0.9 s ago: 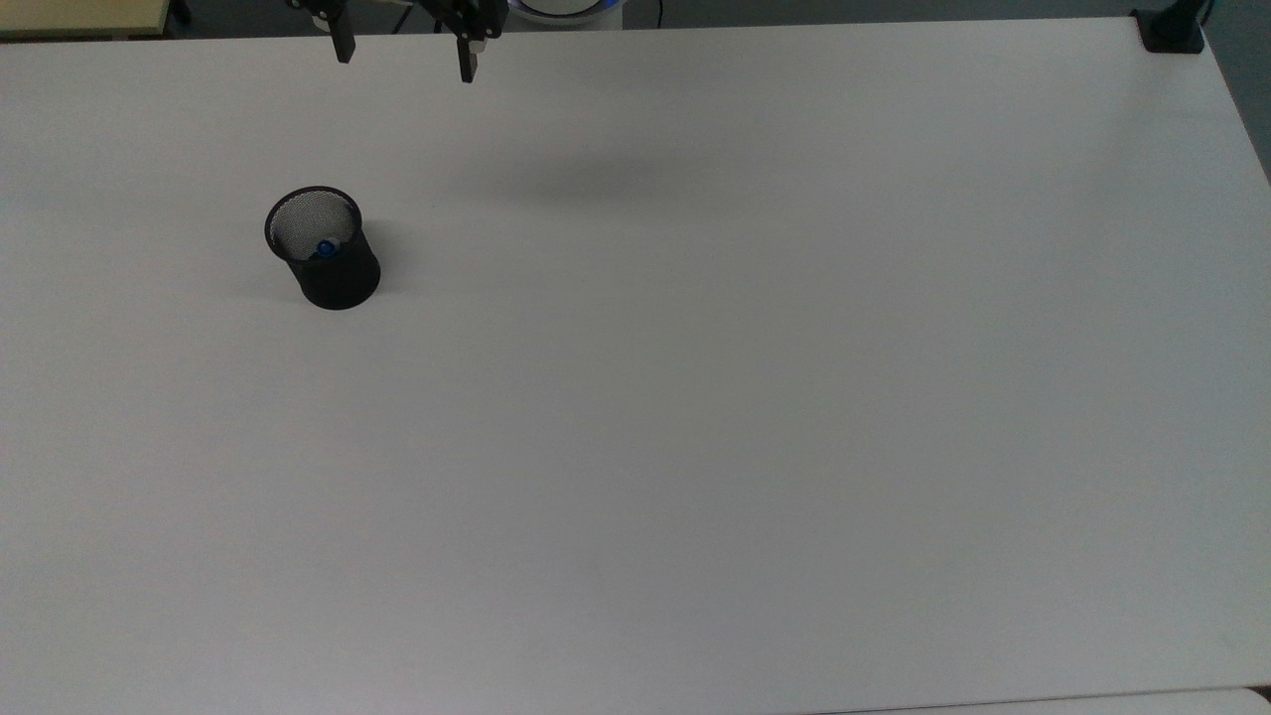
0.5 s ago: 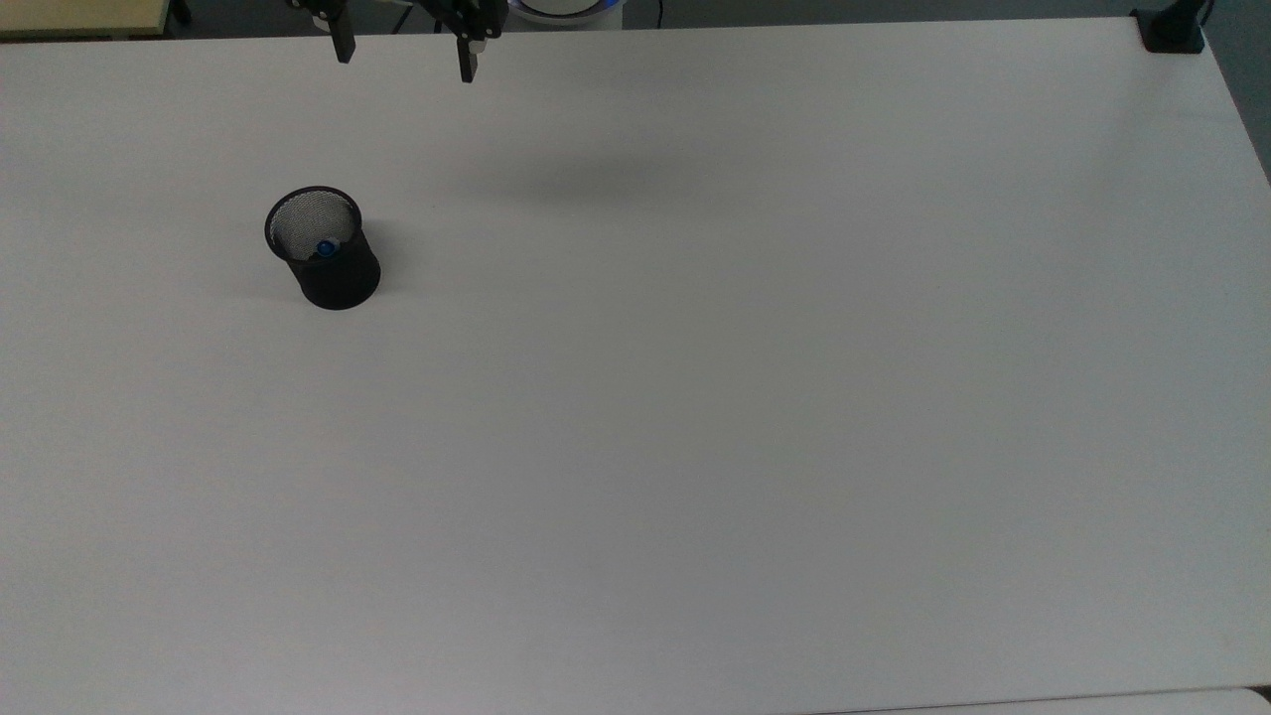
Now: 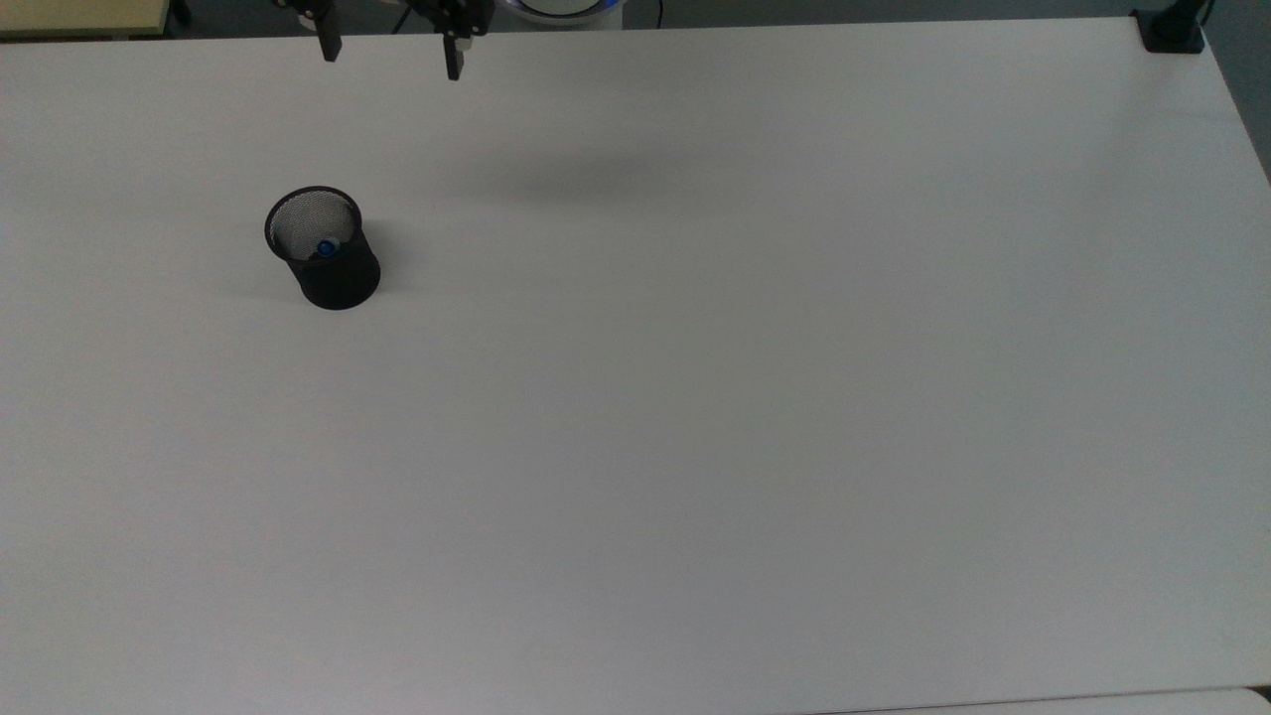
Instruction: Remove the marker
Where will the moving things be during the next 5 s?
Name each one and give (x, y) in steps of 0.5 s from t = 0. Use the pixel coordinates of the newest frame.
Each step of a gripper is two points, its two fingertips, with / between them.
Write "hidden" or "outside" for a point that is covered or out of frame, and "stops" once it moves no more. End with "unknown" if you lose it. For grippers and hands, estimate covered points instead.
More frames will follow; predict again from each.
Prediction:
blue and white marker: (336, 260) (336, 260) (336, 260) (336, 259) (340, 237) (368, 183) (473, 314) (484, 377) (489, 397) stops
black mesh pen cup: (324, 246) (324, 246) (324, 246) (326, 246) (352, 244) stops
gripper: (340, 56)/(452, 74) (237, 82)/(348, 87) (261, 195)/(359, 201) (290, 255)/(349, 259) (293, 254)/(313, 257) (339, 200)/(360, 201) (464, 351)/(484, 352) (474, 433)/(493, 435) (471, 464)/(498, 467) (380, 361)/(483, 383) (339, 70)/(456, 99)

